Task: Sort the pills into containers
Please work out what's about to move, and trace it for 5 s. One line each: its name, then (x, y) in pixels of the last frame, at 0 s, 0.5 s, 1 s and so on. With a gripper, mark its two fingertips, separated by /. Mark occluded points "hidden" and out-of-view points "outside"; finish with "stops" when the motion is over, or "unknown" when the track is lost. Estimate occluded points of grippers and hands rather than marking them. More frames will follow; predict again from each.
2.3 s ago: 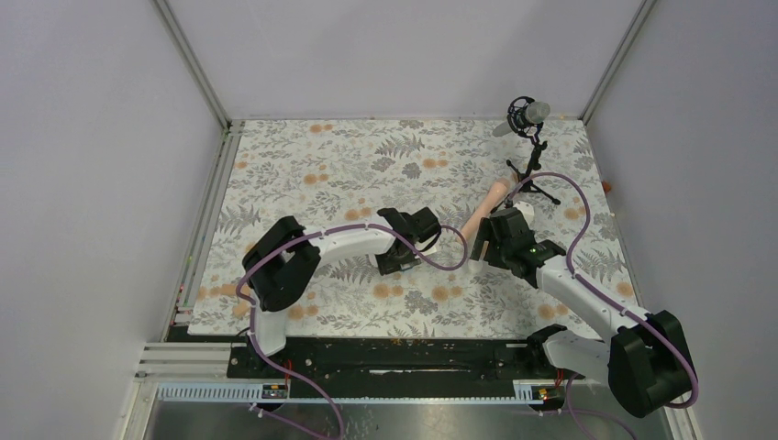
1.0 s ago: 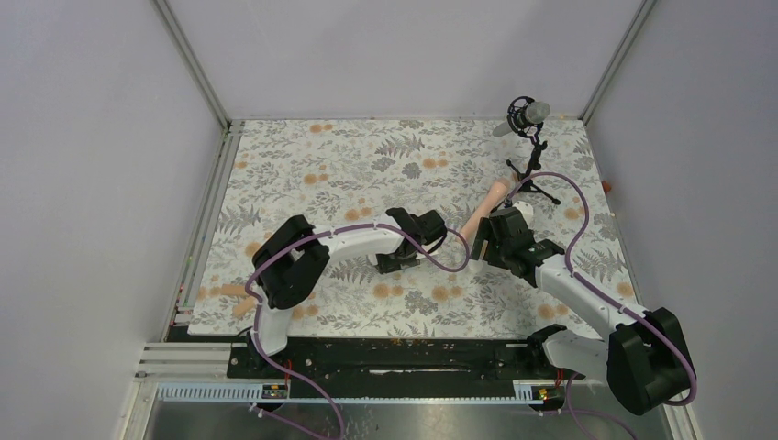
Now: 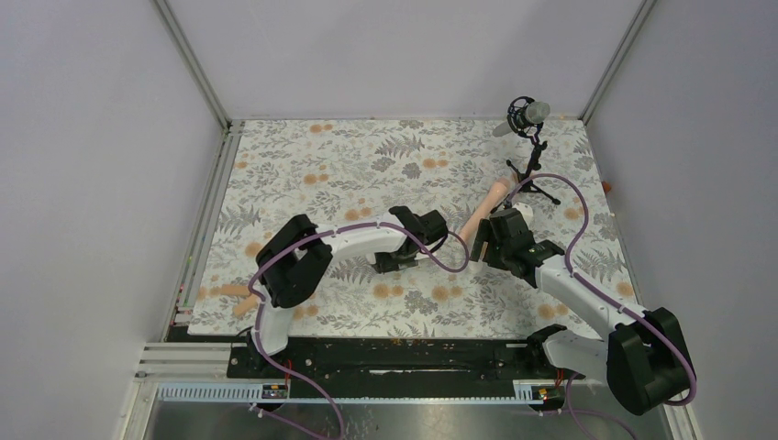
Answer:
white pill bottle: (381, 259) (381, 259) (381, 259) hidden hidden hidden hidden (422, 212) (429, 221) (434, 233) (440, 245)
robot's left gripper: (371, 246)/(374, 264) (370, 245)/(373, 262) (370, 243)/(372, 260) (370, 242)/(372, 260) (366, 244)/(370, 262) (373, 234)/(382, 251) (394, 214)/(410, 226) (425, 211)/(440, 222) (432, 220)/(446, 233) (429, 233)/(442, 246) (438, 245)/(448, 261)
robot's right gripper: (475, 253)/(503, 260) (475, 253)/(503, 260) (475, 253)/(503, 260) (475, 254)/(503, 261) (475, 254)/(502, 261) (472, 255)/(501, 262) (468, 258)/(496, 264) (469, 262)/(492, 265) (467, 263)/(486, 264) (470, 266)/(484, 267) (472, 243)/(486, 243)

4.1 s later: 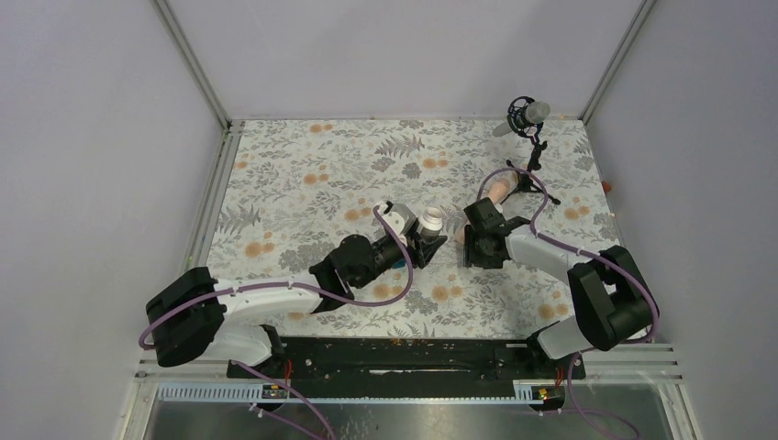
white pill bottle: (430, 224) (436, 236) (441, 248) (440, 251) (436, 253) (437, 253) (438, 255) (438, 258) (439, 256) stops
robot's left gripper: (432, 222)/(446, 235) (430, 235)/(443, 249) (441, 246)/(449, 263) (445, 248)/(452, 266) (446, 243)/(452, 264) (445, 245)/(451, 265) (446, 247)/(451, 268) (447, 249)/(452, 269) (446, 249)/(451, 269) (448, 244)/(454, 263) (454, 246)/(461, 263)
robot's right gripper: (469, 265)/(484, 266) (470, 263)/(484, 263) (471, 246)/(485, 245) (457, 254)/(467, 251) (453, 248)/(463, 245) (452, 247)/(463, 244) (450, 250)/(460, 247) (450, 252)/(461, 248) (447, 251)/(458, 248) (448, 240)/(459, 241) (450, 241)/(460, 235)

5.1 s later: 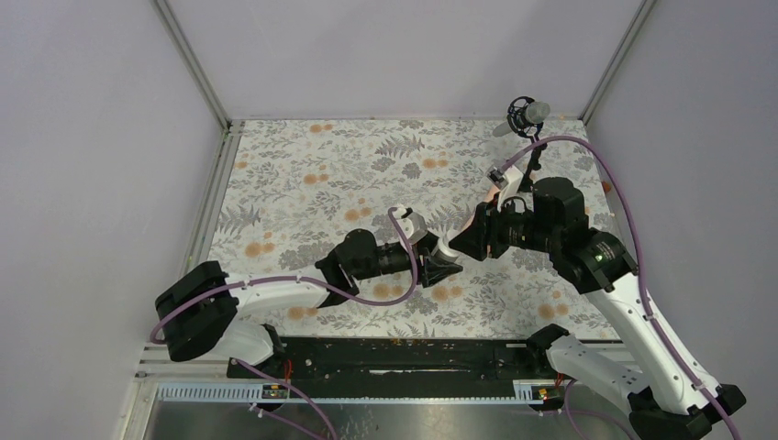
robot's left gripper: (456, 248)/(463, 265) (454, 249)/(461, 267) (457, 247)/(463, 266) (457, 251)/(462, 270) (457, 255)/(461, 275) (456, 255)/(460, 275) (448, 248)/(456, 266) (452, 252)/(458, 271) (455, 261)/(458, 281) stops
robot's right gripper: (450, 243)/(459, 236) (449, 244)/(459, 238) (443, 237)/(470, 226) (449, 247)/(465, 236) (449, 249)/(462, 240) (449, 250)/(459, 244) (444, 234)/(465, 236) (445, 246)/(470, 233) (448, 255)/(467, 244) (443, 238)/(468, 231) (445, 267)/(464, 249)

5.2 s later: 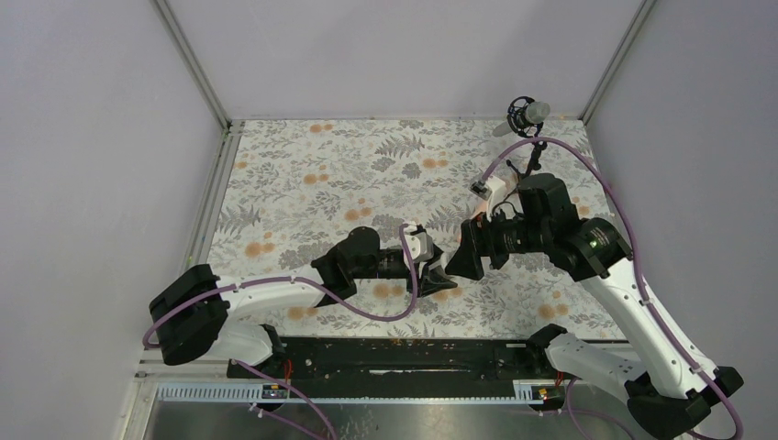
robot's left gripper: (455, 262)/(458, 283) (449, 263)/(453, 282) (449, 258)/(454, 278) (455, 275)/(454, 295) (455, 279)/(454, 300) (455, 275)/(454, 295) (458, 275)/(457, 296) (456, 277)/(455, 297) (450, 271)/(451, 290) (449, 260)/(453, 280) (449, 258)/(453, 278)
robot's right gripper: (446, 269)/(464, 253) (446, 259)/(457, 255) (444, 243)/(470, 240) (457, 274)/(475, 254) (452, 276)/(470, 256) (448, 255)/(469, 244) (449, 244)/(476, 236) (451, 272)/(470, 256) (451, 255)/(455, 254) (450, 237)/(473, 239) (451, 265)/(467, 255)

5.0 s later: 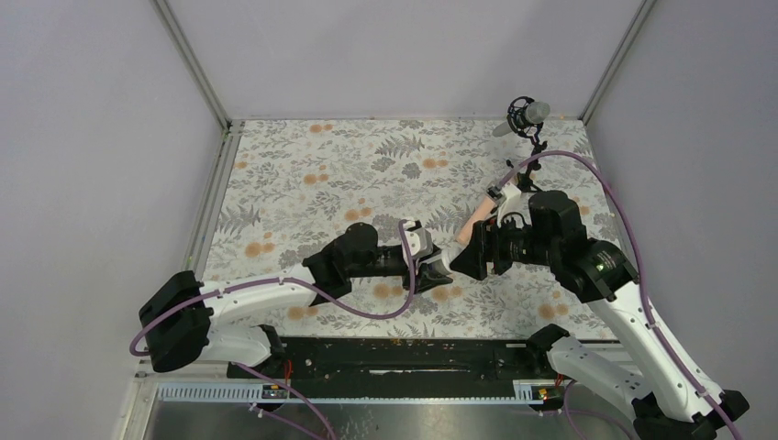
white pill bottle: (441, 263) (440, 264) (438, 257) (436, 258) (434, 259) (452, 261) (482, 263) (487, 258) stops
white bottle cap: (449, 259) (448, 261) (445, 254) hidden hidden hidden hidden hidden (490, 250) stops
robot's left gripper: (450, 258)/(453, 278) (451, 261)/(453, 282) (447, 249)/(452, 268) (446, 249)/(452, 269) (447, 248)/(452, 267) (432, 229)/(451, 262) (381, 233)/(413, 245) (367, 246)/(395, 244) (384, 258)/(400, 253) (384, 263)/(395, 259) (387, 262)/(394, 258)
robot's right gripper: (451, 265)/(466, 255) (449, 264)/(457, 258) (445, 241)/(457, 242) (445, 257)/(465, 245) (429, 247)/(445, 240) (438, 238)/(454, 236) (477, 252)/(497, 253) (475, 247)/(504, 250) (465, 224)/(482, 226) (433, 236)/(442, 237) (426, 242)/(434, 244)

